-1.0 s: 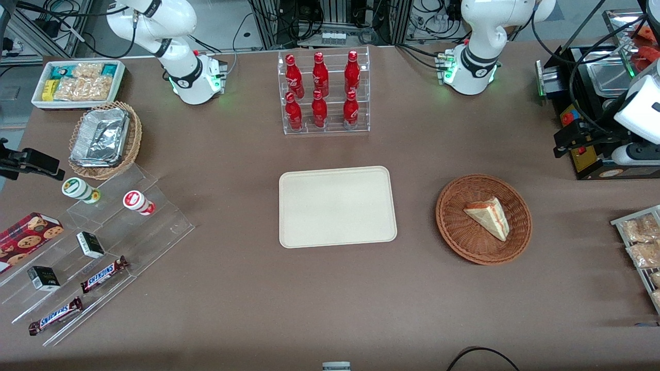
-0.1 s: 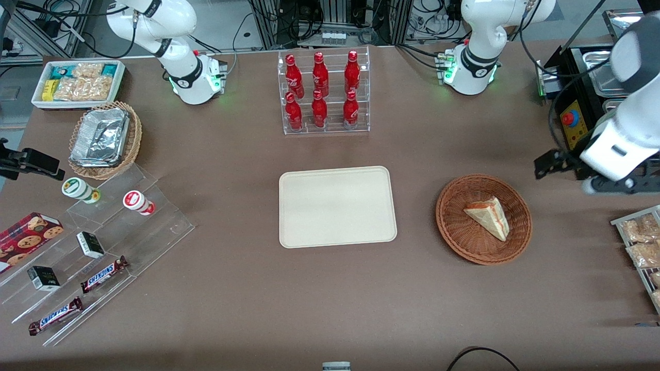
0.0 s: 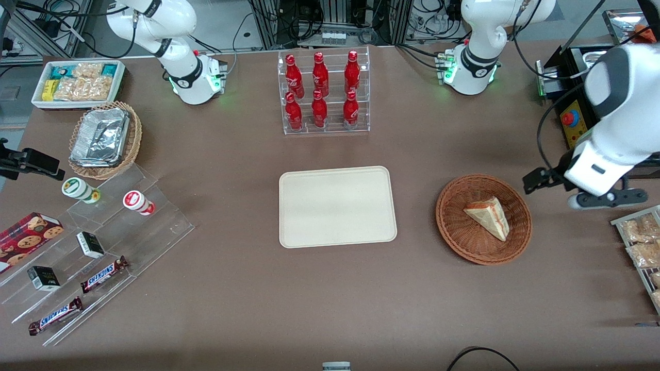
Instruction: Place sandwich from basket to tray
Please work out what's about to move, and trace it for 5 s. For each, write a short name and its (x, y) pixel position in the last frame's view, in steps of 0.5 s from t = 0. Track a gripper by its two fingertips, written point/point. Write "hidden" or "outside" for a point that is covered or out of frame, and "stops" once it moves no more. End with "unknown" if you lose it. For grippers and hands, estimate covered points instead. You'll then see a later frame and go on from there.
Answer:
triangular sandwich: (490, 217) (490, 217) (490, 217) (490, 217) (489, 219) (491, 211) (437, 205) (371, 201) (340, 205) (331, 207) (330, 206)
gripper: (526, 192)/(562, 188) (503, 213)/(525, 198) (493, 217)/(512, 199) (483, 222)/(501, 205) (485, 219)/(491, 213) (507, 204)/(512, 200) (429, 193)/(435, 191) (362, 188)/(368, 187) (340, 196)/(345, 196) (329, 201)/(335, 201) (329, 200)/(334, 200)

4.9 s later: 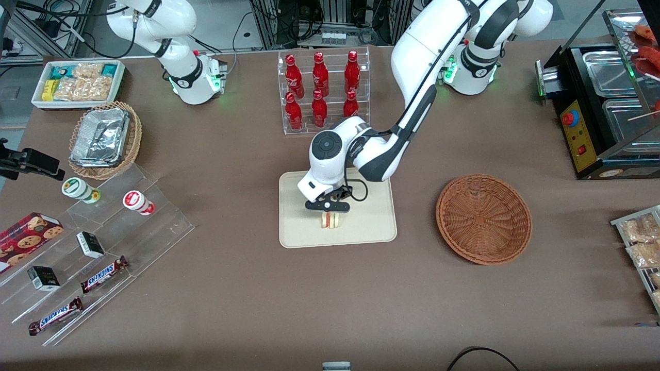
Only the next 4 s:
gripper: (329, 200)/(334, 200) (328, 200)/(334, 200) (318, 199)/(343, 199) (333, 195)/(366, 191) (409, 198)/(445, 187) (494, 175)/(535, 171) (522, 150)/(566, 148) (540, 151)/(585, 150) (566, 150)/(612, 150)

